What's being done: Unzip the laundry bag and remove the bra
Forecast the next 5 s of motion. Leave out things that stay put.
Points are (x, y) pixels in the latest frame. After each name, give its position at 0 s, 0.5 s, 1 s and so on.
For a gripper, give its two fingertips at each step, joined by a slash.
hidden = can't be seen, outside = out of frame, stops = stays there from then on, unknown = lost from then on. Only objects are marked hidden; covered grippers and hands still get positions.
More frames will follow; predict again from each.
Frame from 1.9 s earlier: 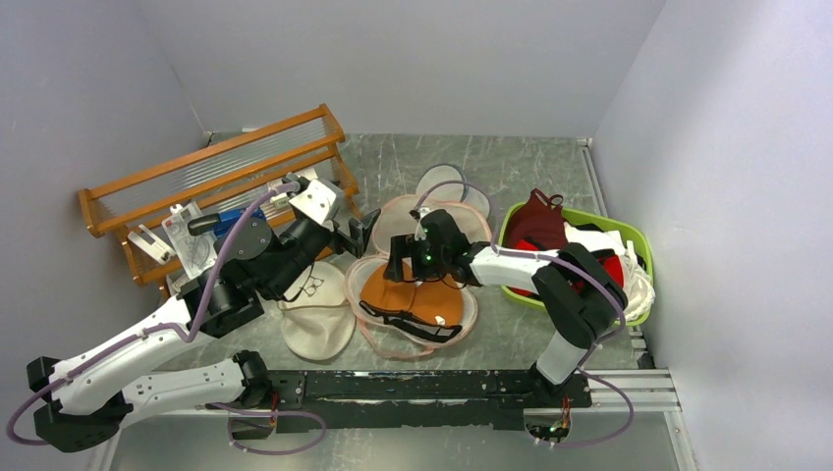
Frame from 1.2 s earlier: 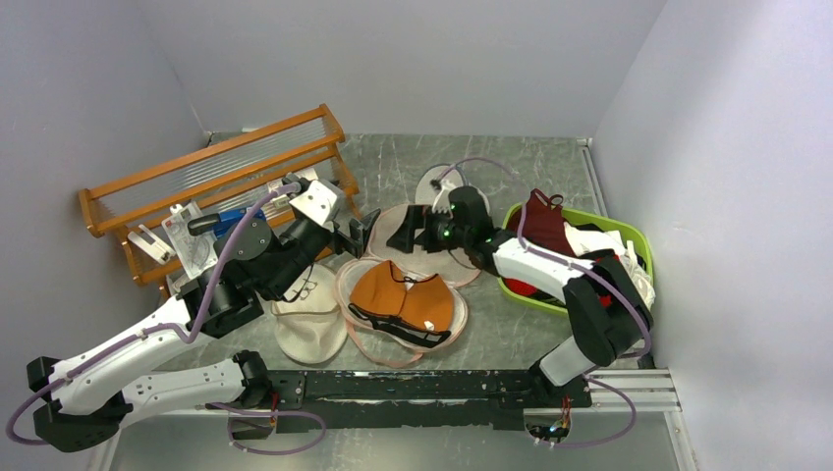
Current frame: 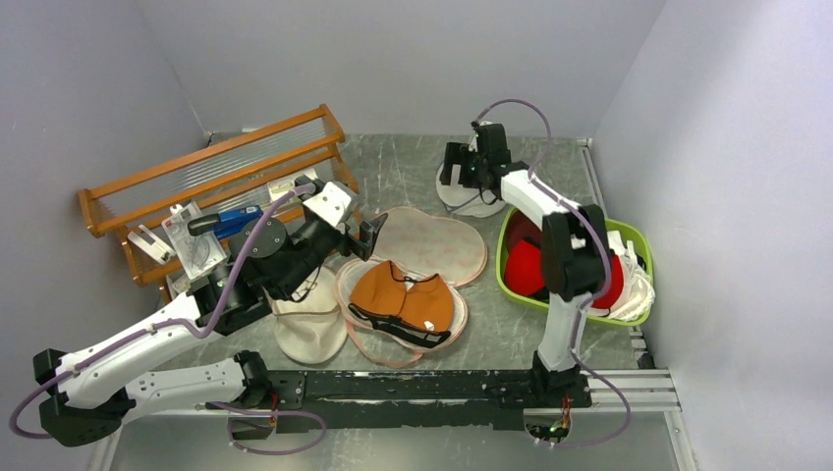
orange bra with black straps: (401, 304) (401, 304) (401, 304) (399, 304) (400, 297) (401, 284) (450, 251) (541, 218) (549, 228) (540, 236) (536, 241)
robot's right gripper: (439, 178)/(471, 181) (412, 256)/(436, 247) (434, 278)/(443, 276) (428, 285)/(431, 284) (428, 266)/(429, 266) (430, 255)/(431, 254) (482, 225)/(483, 224) (564, 198)/(565, 199) (560, 224)/(561, 225) (567, 247)/(568, 248) (574, 264)/(575, 265)

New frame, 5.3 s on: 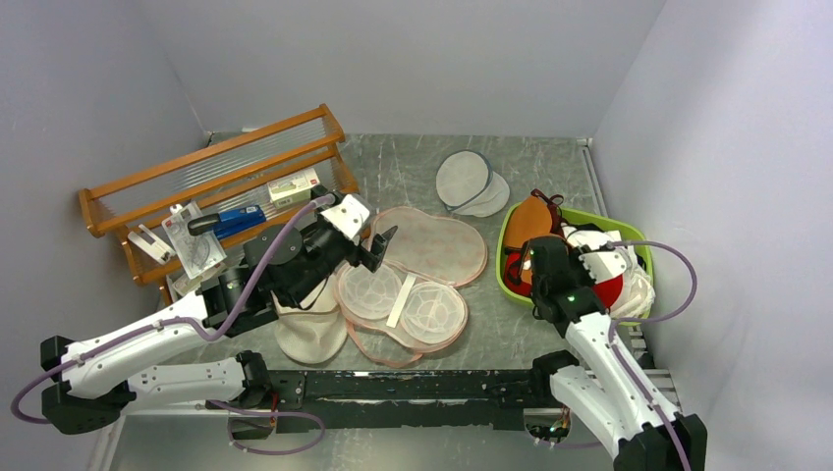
robot's right gripper: (575, 261)/(581, 269) (568, 224)/(593, 256) (470, 221)/(504, 219) (444, 238)/(476, 232) (470, 232)/(483, 230) (472, 232)/(481, 231) (468, 231)/(469, 231) (476, 207)/(477, 206) (461, 213)/(462, 212) (441, 279)/(442, 278) (445, 303)/(445, 303)

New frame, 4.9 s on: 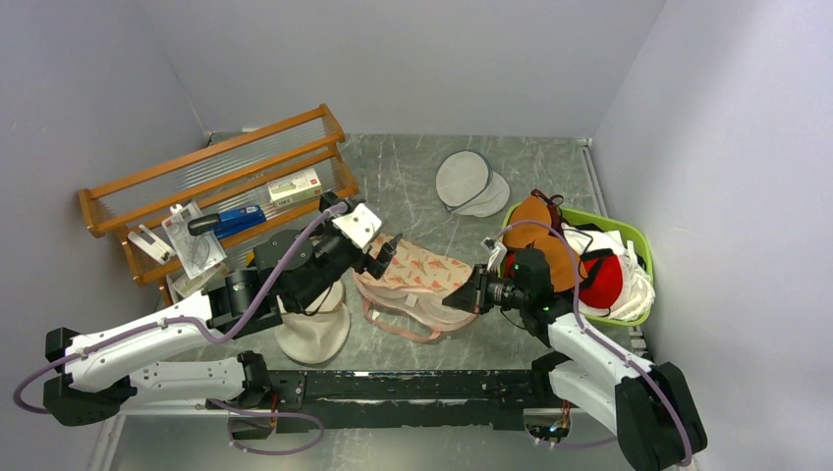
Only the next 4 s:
robot's left gripper: (366, 201)/(401, 233) (367, 200)/(402, 233) (369, 201)/(404, 234) (369, 202)/(403, 235) (369, 203)/(403, 236) (370, 201)/(405, 233) (334, 140)/(377, 162) (265, 101)/(316, 112) (249, 120)/(296, 129)
robot's right gripper: (443, 301)/(444, 301) (450, 310)/(451, 310) (441, 282)/(452, 278) (403, 308)/(414, 302) (403, 303)/(418, 297) (427, 257)/(455, 246) (503, 183)/(550, 185) (557, 177)/(609, 187) (535, 173)/(588, 179)

